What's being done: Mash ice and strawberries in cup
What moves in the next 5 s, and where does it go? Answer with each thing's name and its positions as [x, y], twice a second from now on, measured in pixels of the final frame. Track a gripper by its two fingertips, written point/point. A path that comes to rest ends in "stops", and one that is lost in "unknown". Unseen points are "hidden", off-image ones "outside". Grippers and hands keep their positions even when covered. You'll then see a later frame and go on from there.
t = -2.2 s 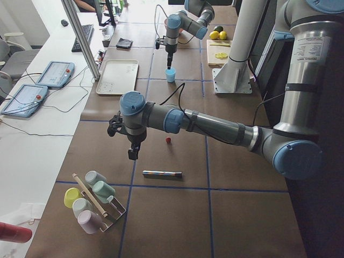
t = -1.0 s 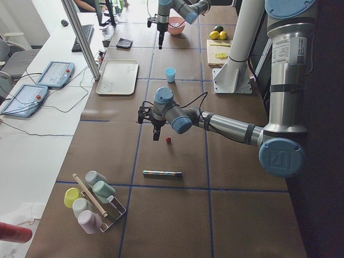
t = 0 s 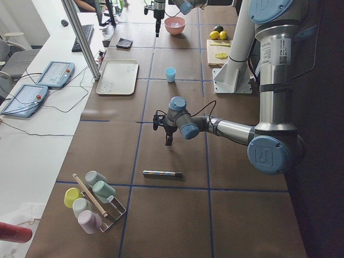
robot's left gripper: [167, 145]/[167, 132] [167, 145]/[167, 133] [167, 143]/[167, 136] [169, 133]/[169, 129] [165, 102]/[165, 98] [161, 75]/[160, 72] [163, 68]/[162, 65] [167, 67]/[166, 64] [170, 69]/[169, 66] stops
robot's right gripper: [157, 38]/[158, 32] [157, 37]/[158, 32] [157, 37]/[158, 31] [157, 30]/[158, 25] [162, 15]/[161, 10] [166, 3]/outside [171, 1]/outside [172, 2]/outside stops

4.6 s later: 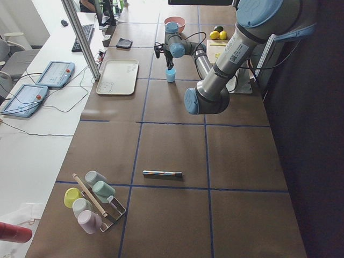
robot's left gripper: [169, 70]/[168, 66] [169, 71]/[168, 65] [170, 69]/[168, 59] [167, 73]/[167, 63] [161, 90]/[163, 80] [161, 116]/[164, 104] [163, 136]/[166, 123] [160, 159]/[162, 144] [156, 172]/[158, 157] [153, 178]/[155, 163] [153, 181]/[154, 166]

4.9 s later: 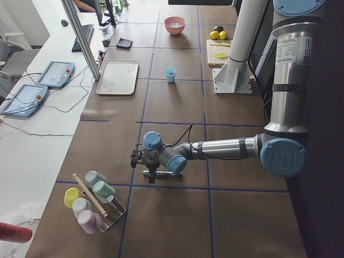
steel muddler with black tip: [162, 174] [162, 174] [162, 174] [162, 174] [162, 174] [163, 167] [162, 156] [155, 134] [150, 105] [146, 76] [146, 59]
robot's left gripper: [153, 181]/[154, 166] [153, 181]/[154, 166] [153, 181]/[154, 166] [154, 181]/[155, 166] [153, 182]/[154, 167] [153, 176]/[153, 171] [153, 160]/[154, 155] [143, 130]/[144, 126] [129, 90]/[131, 86] [129, 66]/[133, 63] [138, 51]/[141, 48]

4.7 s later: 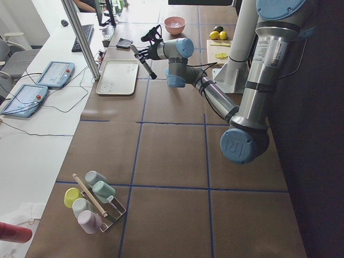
steel muddler with black tip: [144, 62] [148, 57] [152, 53] [157, 52] [161, 55] [166, 57] [167, 59] [167, 61] [167, 63] [168, 64] [169, 60]
robot's left gripper: [134, 57]/[137, 54] [141, 50]/[144, 47] [147, 48]/[150, 45] [150, 44]/[153, 41] [159, 47]/[162, 45] [162, 52]/[165, 49] [162, 53]/[165, 50] [162, 56]/[164, 53] [163, 57]/[165, 55] [164, 58]/[166, 56] [164, 55]/[166, 53]

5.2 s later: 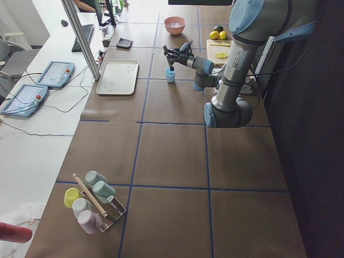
steel muddler with black tip: [169, 58] [163, 51] [156, 46] [146, 70] [144, 94] [153, 116] [158, 133] [161, 149] [164, 164] [164, 168] [165, 170]
robot's left gripper: [164, 53]/[166, 50] [161, 44]/[163, 41] [150, 41]/[153, 38] [134, 65]/[136, 61] [134, 94]/[135, 90] [146, 120]/[146, 115] [151, 142]/[152, 138] [158, 159]/[159, 154] [155, 167]/[155, 163] [155, 170]/[156, 165] [154, 173]/[156, 166]

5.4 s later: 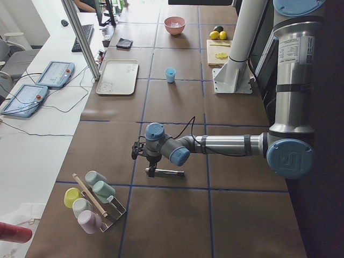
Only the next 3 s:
robot's left gripper: [153, 176]/[155, 161] [149, 179]/[153, 163] [147, 182]/[151, 164] [149, 188]/[152, 168] [152, 190]/[154, 171] stops

